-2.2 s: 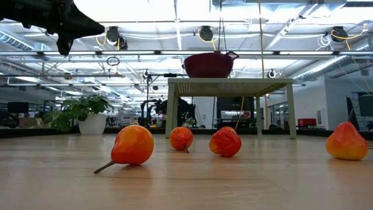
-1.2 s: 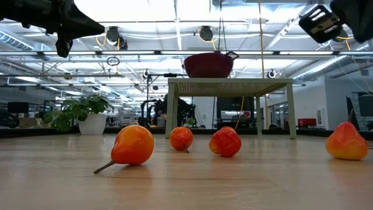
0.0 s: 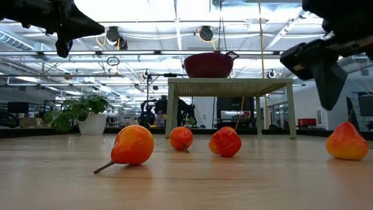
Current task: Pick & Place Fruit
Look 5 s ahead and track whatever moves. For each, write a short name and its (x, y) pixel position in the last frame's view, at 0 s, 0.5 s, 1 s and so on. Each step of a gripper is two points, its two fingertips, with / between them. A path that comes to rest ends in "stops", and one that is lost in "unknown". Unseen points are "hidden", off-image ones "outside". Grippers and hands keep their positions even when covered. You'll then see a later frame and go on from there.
red-yellow pear: (347, 142) (347, 142) (347, 142) (343, 142) (342, 141) (274, 45) hidden (210, 12) (217, 20) (220, 41) hidden
robot's right gripper: outside/(324, 119) (369, 153)/(309, 151) (363, 166)/(314, 162) (354, 167)/(320, 164) (353, 171)/(328, 168) (272, 54)/(262, 66) outside (206, 15)/(210, 21) (212, 29)/(216, 31) (216, 48)/(220, 50) (216, 53)/(219, 56)

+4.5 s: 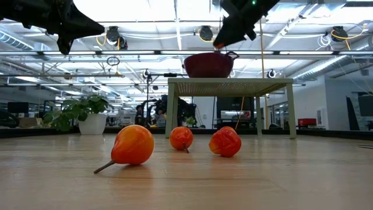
robot's left gripper: (105, 30)/(105, 28) (105, 30)/(105, 28) (105, 30)/(105, 28) (105, 30)/(105, 28) (105, 30)/(105, 28) (105, 30)/(105, 28) (104, 28)/(104, 26) (104, 18)/(103, 16) (114, 6)/(114, 4) outside outside
robot's right gripper: (216, 48)/(220, 50) (216, 53)/(219, 56) (211, 60)/(215, 61) (211, 60)/(216, 61) (208, 54)/(213, 56) (210, 18)/(212, 19) outside outside outside outside outside

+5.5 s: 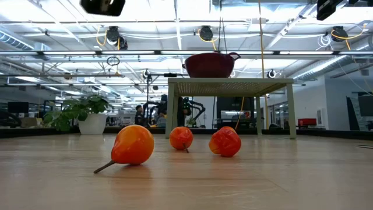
orange pear: (132, 145) (132, 145) (132, 145) (132, 145) (132, 145) (132, 145) (132, 145) (132, 145) (135, 139) (150, 107) (166, 76)
robot's left gripper: outside (152, 0)/outside outside (133, 45)/(137, 41) (132, 81)/(139, 76) (122, 98)/(170, 63) (124, 113)/(171, 81) (108, 152)/(154, 132) (107, 163)/(153, 146) (116, 161)/(143, 152) (123, 154)/(143, 146)
robot's right gripper: outside outside (312, 12)/(312, 12) (313, 19)/(313, 19) (313, 16)/(313, 16) stops

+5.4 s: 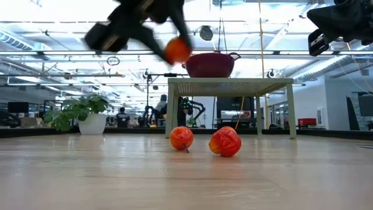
orange pear: (178, 51) (205, 13) (203, 22) (200, 38) (198, 48) (199, 51) (200, 52) hidden hidden hidden hidden
robot's left gripper: (176, 65)/(191, 53) (205, 21)/(213, 10) (204, 26)/(210, 19) (201, 42)/(207, 37) (199, 51)/(205, 47) (200, 52)/(206, 48) (199, 53)/(208, 47) (198, 44)/(208, 36) (214, 14)/(219, 7) outside outside

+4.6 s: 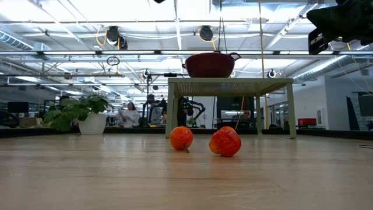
robot's left gripper: outside outside (191, 4)/(192, 3) (179, 43)/(179, 43) (184, 49)/(186, 47) (176, 55)/(198, 41) (176, 71)/(209, 50) (172, 100)/(210, 82) (174, 103)/(208, 87) (167, 133)/(205, 120) (167, 134)/(203, 121)

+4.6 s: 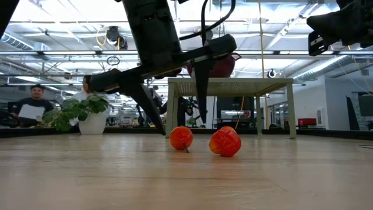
red-orange pear: (181, 138) (181, 138) (181, 138) (180, 138) (186, 114) (202, 54) (214, 9) (211, 23) (206, 35) (203, 44) (203, 49)
robot's left gripper: (167, 134)/(204, 121) (167, 136)/(204, 124) (167, 150)/(204, 138) (174, 147)/(193, 142) (191, 138)/(206, 132) (214, 56)/(224, 47) (215, 10)/(222, 1) (213, 26)/(219, 19) (207, 40)/(213, 34) (203, 46)/(209, 41) (202, 52)/(208, 47)

